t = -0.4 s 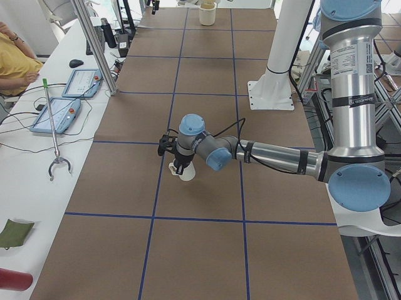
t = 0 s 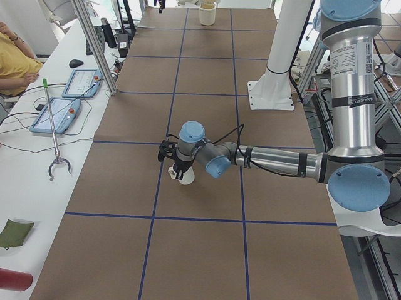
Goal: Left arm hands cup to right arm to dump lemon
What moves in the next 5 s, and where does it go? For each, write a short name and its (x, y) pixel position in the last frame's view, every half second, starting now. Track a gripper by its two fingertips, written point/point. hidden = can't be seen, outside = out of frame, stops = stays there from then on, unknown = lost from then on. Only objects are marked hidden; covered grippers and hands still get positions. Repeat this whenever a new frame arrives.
robot's left gripper: (179, 175)/(179, 174) (173, 174)/(174, 173) (172, 179)/(175, 166) (169, 187)/(175, 169) (165, 211)/(174, 191) (176, 223)/(181, 201) (178, 219)/(183, 197) (179, 213)/(183, 191) stops
robot's right gripper: (161, 14)/(156, 7) (167, 16)/(163, 9) (169, 15)/(166, 9) (176, 14)/(174, 8) (187, 14)/(185, 9) (197, 10)/(196, 5) (205, 10)/(204, 5) stops

